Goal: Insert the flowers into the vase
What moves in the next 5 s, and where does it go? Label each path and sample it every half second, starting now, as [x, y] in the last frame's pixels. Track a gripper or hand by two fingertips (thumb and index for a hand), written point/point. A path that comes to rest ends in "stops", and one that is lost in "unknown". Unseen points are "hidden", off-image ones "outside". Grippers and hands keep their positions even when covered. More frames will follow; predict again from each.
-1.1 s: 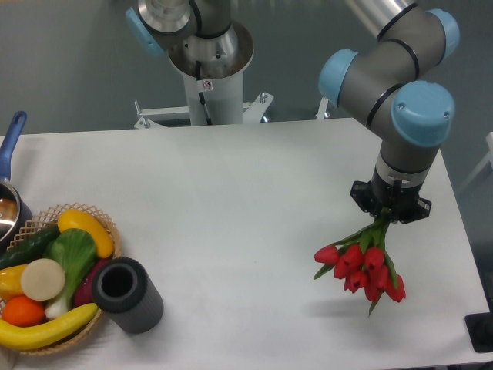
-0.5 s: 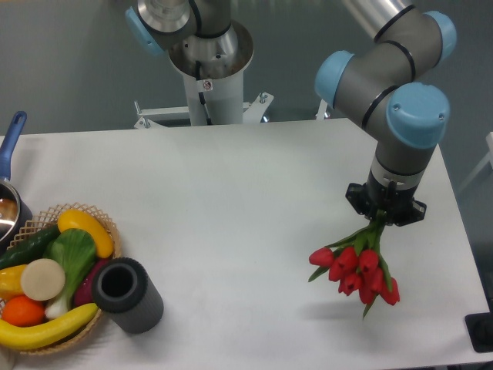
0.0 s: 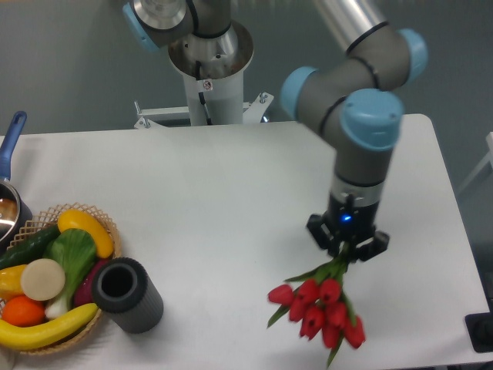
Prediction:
bouquet of red tulips: [323, 303] [239, 308] [154, 313] [83, 295] [49, 265] [31, 244] [25, 246] [29, 260] [45, 270] [61, 274] [76, 282]
gripper: [341, 266]/[341, 266] [273, 295]/[273, 295] [190, 315]/[190, 315] [125, 299]/[125, 299] [84, 279]/[84, 279] [56, 264]/[56, 264] [45, 262]/[45, 262] [53, 277]/[53, 277] [79, 276]/[79, 276] [93, 293]/[89, 284] [109, 307]/[89, 266]

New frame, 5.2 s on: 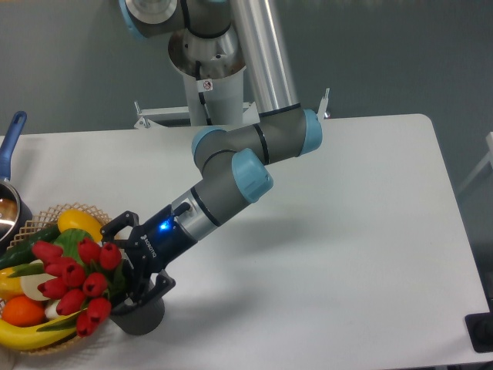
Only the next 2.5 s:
bouquet of red tulips: [81, 285] [80, 284] [80, 284] [80, 284] [91, 250] [110, 200]
dark grey cylindrical vase: [130, 298] [130, 298] [130, 298] [130, 298] [134, 269] [148, 228]
human hand: outside outside [111, 365]/[156, 352] [117, 341]/[168, 315] [123, 300]/[168, 280] [136, 257]/[178, 242]
gripper: [111, 307]/[90, 265] [128, 291]/[103, 248] [173, 270]/[141, 231] [288, 264]/[244, 237] [420, 235]/[365, 222] [465, 224]/[412, 223]

